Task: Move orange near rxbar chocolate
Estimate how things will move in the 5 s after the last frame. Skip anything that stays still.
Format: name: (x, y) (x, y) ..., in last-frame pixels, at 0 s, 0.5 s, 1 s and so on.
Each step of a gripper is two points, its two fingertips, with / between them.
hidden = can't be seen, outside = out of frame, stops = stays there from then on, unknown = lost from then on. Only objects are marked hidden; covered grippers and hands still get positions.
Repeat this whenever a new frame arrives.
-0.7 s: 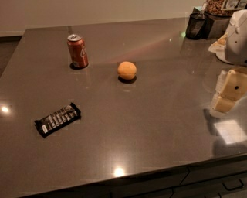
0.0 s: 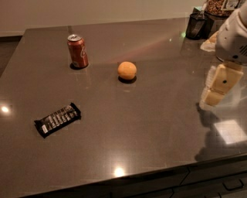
orange: (127, 71) (127, 71) (127, 71) (127, 71) (127, 71) (127, 71) (127, 71) (126, 71) (126, 71) (117, 72) (104, 79)
robot gripper: (206, 108)/(202, 47) (181, 97)/(183, 46) (159, 92)/(166, 46) (143, 89)/(151, 47) (133, 88)/(141, 50) (123, 87)/(131, 52) (120, 84)/(126, 55) (121, 81)/(125, 59) (122, 79)/(123, 64) (114, 80)/(114, 64) (101, 89)/(100, 71)

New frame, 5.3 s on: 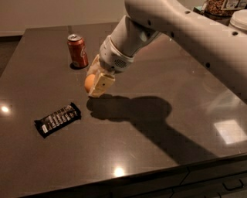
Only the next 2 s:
orange: (95, 84) (90, 93) (88, 97) (88, 98) (89, 99)
robot gripper: (93, 96)/(91, 76) (89, 104)/(85, 84) (88, 108)/(83, 88) (88, 110)/(84, 89) (88, 112)/(84, 91)

